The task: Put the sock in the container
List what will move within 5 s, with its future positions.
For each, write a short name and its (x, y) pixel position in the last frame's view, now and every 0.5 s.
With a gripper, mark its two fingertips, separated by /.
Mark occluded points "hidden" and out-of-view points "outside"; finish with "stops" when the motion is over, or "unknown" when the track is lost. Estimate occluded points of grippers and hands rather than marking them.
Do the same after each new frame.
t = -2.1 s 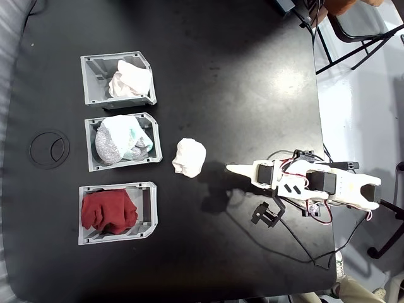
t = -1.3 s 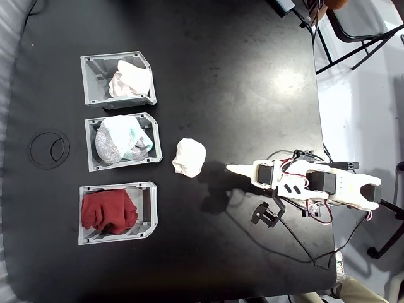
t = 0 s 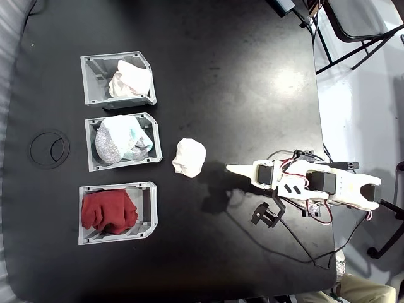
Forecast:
gripper: (226, 166)/(226, 166) (226, 166)/(226, 166) (226, 166)/(226, 166) (231, 164)/(231, 164) (243, 165)/(243, 165) (226, 162)/(226, 162) (208, 155)/(208, 155) (190, 148)/(190, 148) (196, 151)/(186, 151) (201, 148)/(181, 148) (197, 148)/(177, 148)

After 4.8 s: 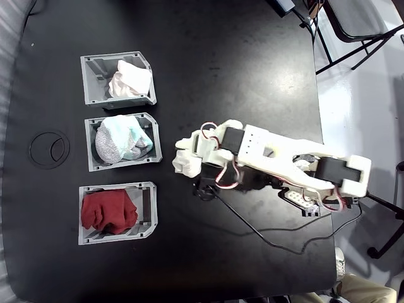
white balled sock: (189, 158) (189, 158) (189, 158) (192, 157) (191, 155) (174, 131) (160, 110) (154, 99) (133, 83) (110, 69) (107, 61)
gripper: (199, 148)/(179, 148) (197, 149)/(178, 149) (196, 150)/(177, 150) (195, 150)/(188, 150) (191, 146)/(188, 146) (186, 123)/(184, 123) (163, 96)/(160, 95) (164, 83)/(161, 82) (145, 69)/(142, 68) (121, 58)/(119, 57) (121, 52)/(119, 51)

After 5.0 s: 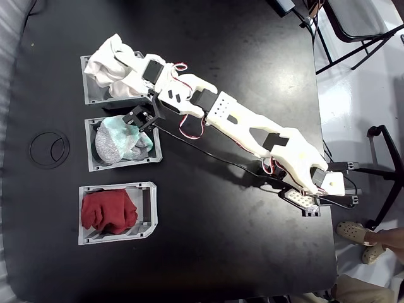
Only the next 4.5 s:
white balled sock: (107, 61) (117, 67) (108, 72) (104, 81) stops
gripper: (121, 52)/(119, 51) (129, 57)/(126, 56) (125, 62)/(112, 56) (126, 61)/(113, 54) (128, 71)/(128, 71) (162, 124)/(162, 124) (209, 137)/(209, 137) (248, 156)/(247, 156) (238, 158)/(238, 158) (234, 159)/(234, 159)

